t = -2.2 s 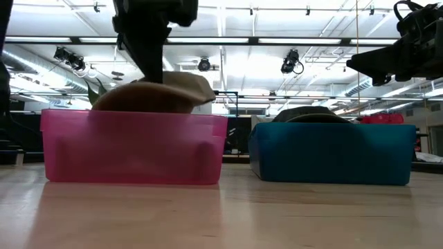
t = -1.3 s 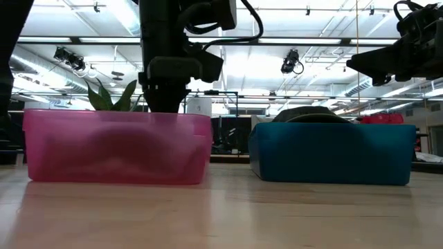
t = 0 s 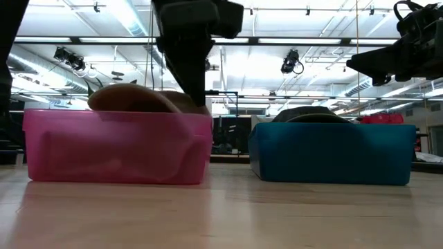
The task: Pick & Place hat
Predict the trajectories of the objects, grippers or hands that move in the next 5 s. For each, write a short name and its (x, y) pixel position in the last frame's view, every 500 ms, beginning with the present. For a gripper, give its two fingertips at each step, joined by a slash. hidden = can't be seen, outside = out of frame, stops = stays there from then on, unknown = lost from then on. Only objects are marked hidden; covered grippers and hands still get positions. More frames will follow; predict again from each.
beige cap: (141, 123) (135, 135) stops
robot's left gripper: (197, 101)/(199, 101) (203, 66)/(200, 64) (192, 74)/(186, 70) (166, 100)/(160, 98) (150, 85)/(144, 82) (133, 67)/(123, 61) (126, 59)/(116, 51) (118, 58)/(107, 51) (114, 53)/(103, 45) (117, 62)/(106, 56) (117, 62)/(106, 56)

